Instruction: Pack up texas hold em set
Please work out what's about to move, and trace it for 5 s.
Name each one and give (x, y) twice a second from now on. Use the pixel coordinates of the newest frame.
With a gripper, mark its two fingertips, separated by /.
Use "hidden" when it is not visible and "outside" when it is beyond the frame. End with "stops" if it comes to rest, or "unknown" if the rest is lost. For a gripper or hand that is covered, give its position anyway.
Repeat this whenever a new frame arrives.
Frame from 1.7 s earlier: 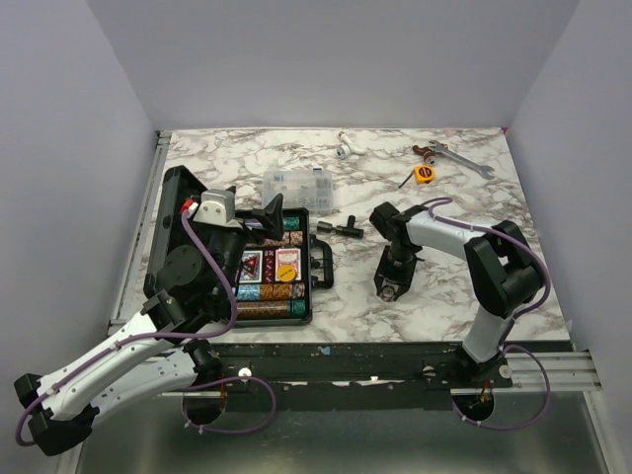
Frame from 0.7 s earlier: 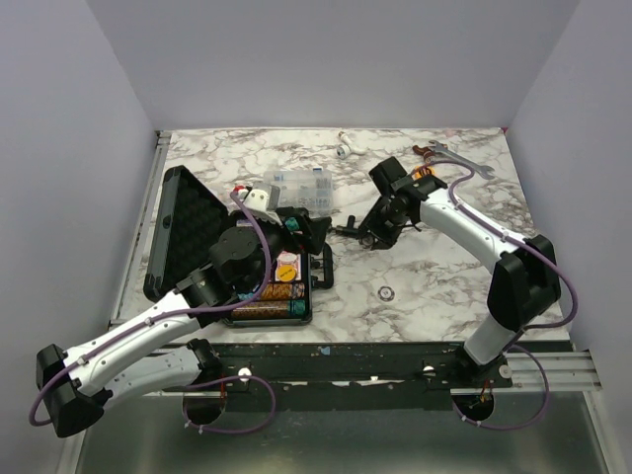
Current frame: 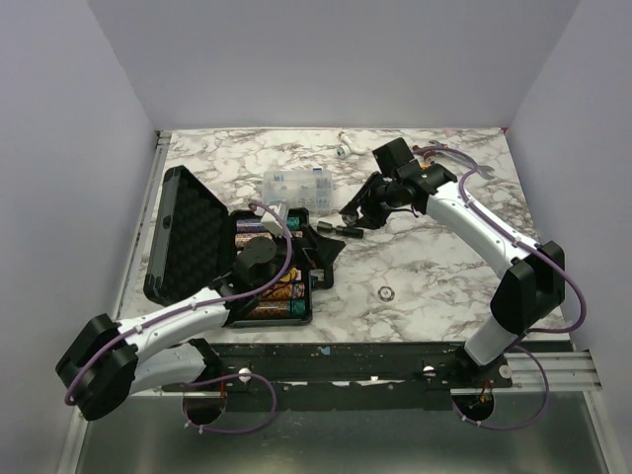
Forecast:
robot's left gripper: (320, 241)/(344, 242) (339, 223)/(357, 224) (348, 217)/(356, 217) (348, 218)/(348, 218) (303, 268)/(304, 268) (293, 290)/(293, 290) (289, 291)/(290, 291) (282, 287)/(295, 289) (281, 284)/(306, 289) (283, 283)/(302, 287) (273, 283)/(299, 288)
robot's right gripper: (343, 214)/(353, 224) (342, 214)/(352, 224) (342, 213)/(352, 224) (341, 208)/(365, 231) (379, 208)/(410, 222) (368, 227)/(399, 237) (365, 230)/(396, 240) (363, 237)/(393, 246) (362, 239)/(392, 248) (361, 242)/(391, 252) (360, 244)/(389, 253)

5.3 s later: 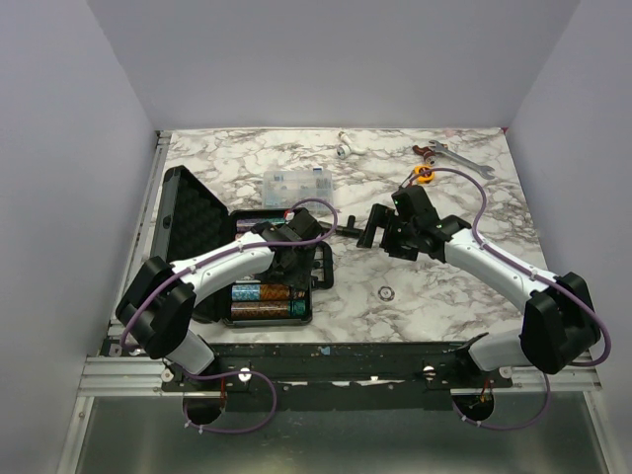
robot's left gripper: (272, 282)/(299, 288) (264, 283)/(290, 288) (270, 257)/(302, 263) (304, 194)/(337, 207) (303, 217)/(333, 232) stops
robot's right gripper: (359, 244)/(389, 253) (360, 248)/(389, 257) (364, 270)/(395, 275) (372, 291)/(403, 296) (370, 288)/(397, 294) (370, 290)/(396, 296) (372, 291)/(394, 296) (371, 292)/(395, 299) (371, 292)/(393, 298) (374, 293)/(386, 297) (374, 293)/(386, 296)

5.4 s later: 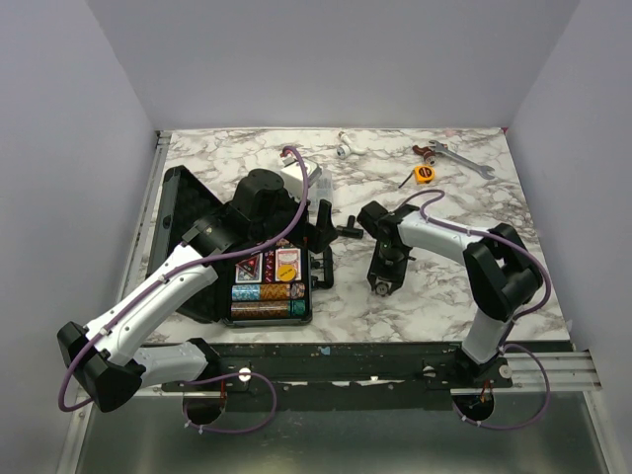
brown and white poker chip: (382, 288) (382, 276) (376, 264) (370, 252) (366, 241) (365, 236) (365, 234) (367, 233) (362, 234) (343, 238) hidden
robot's left gripper: (307, 216)/(337, 233) (308, 217)/(338, 234) (320, 236)/(347, 246) (341, 255)/(362, 255) (350, 249)/(366, 248) (357, 245)/(369, 243) (360, 233)/(367, 232) (365, 232)/(365, 232) (360, 234)/(360, 234) (345, 239)/(345, 239) (309, 247)/(309, 247)
robot's right gripper: (376, 288)/(389, 292) (377, 275)/(389, 281) (372, 264)/(383, 271) (362, 246)/(373, 254) (361, 239)/(371, 248) (360, 233)/(370, 242) (359, 232)/(370, 241) (359, 229)/(370, 238) (358, 221)/(381, 239) (367, 210)/(397, 226) (388, 222)/(421, 231)

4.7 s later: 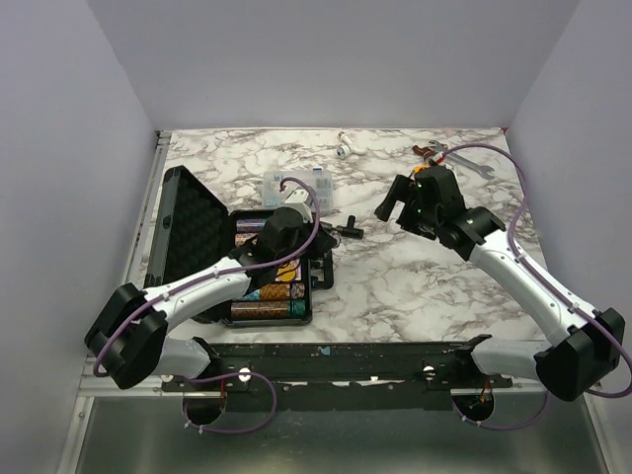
robot's left gripper: (334, 239)/(334, 239) (298, 255)/(298, 255) (292, 277)/(292, 277) (291, 285)/(291, 285) (286, 287)/(295, 287) (279, 283)/(302, 285) (283, 276)/(313, 280) (288, 279)/(306, 281) (287, 283)/(304, 285) (283, 282)/(299, 285) (276, 281)/(299, 284)
robot's right gripper: (378, 211)/(410, 223) (388, 226)/(421, 235) (386, 233)/(419, 241) (382, 237)/(415, 244) (380, 245)/(412, 252) (379, 245)/(411, 253) (378, 247)/(409, 255) (376, 250)/(407, 258) stops

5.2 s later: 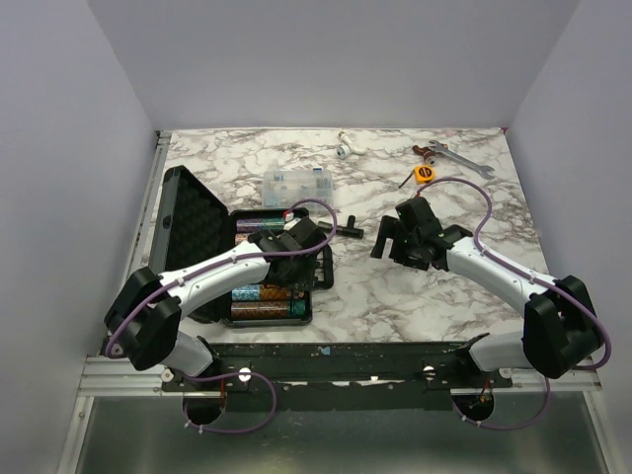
black poker case with hinged lid: (229, 254) (229, 254) (229, 254) (229, 254) (229, 254) (229, 254) (235, 254) (242, 255) (254, 256) (265, 258) (269, 263)
robot's left gripper: (277, 282)/(303, 286) (278, 283)/(306, 288) (275, 282)/(299, 286) (266, 281)/(298, 286) (264, 274)/(297, 278) (190, 212)/(232, 203) (142, 241)/(181, 224) (165, 238)/(199, 226) (206, 230)/(240, 223) (239, 225)/(267, 223) (273, 240)/(291, 237)
robot's right gripper: (373, 254)/(404, 262) (373, 255)/(403, 263) (373, 256)/(403, 264) (371, 258)/(401, 266) (369, 259)/(399, 267) (349, 263)/(375, 268) (346, 264)/(370, 269) (345, 265)/(370, 270) (345, 266)/(370, 271) (344, 267)/(369, 272) (332, 258)/(349, 262)

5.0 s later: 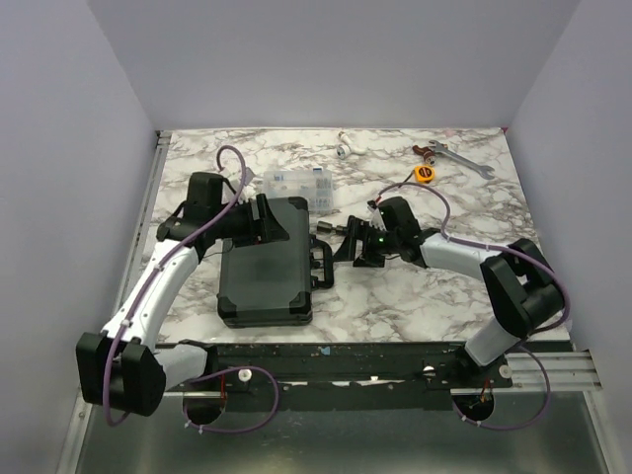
robot's left gripper: (270, 237)/(288, 234) (287, 251)/(300, 249) stops
robot's right gripper: (334, 259)/(352, 264) (328, 258)/(333, 260) (321, 254)/(324, 256) (309, 250)/(312, 253) (318, 247)/(327, 251) (328, 261)/(333, 265) (326, 260)/(328, 262) (317, 256)/(318, 257) (312, 255)/(313, 257) (310, 254)/(313, 256) (307, 247)/(310, 250)

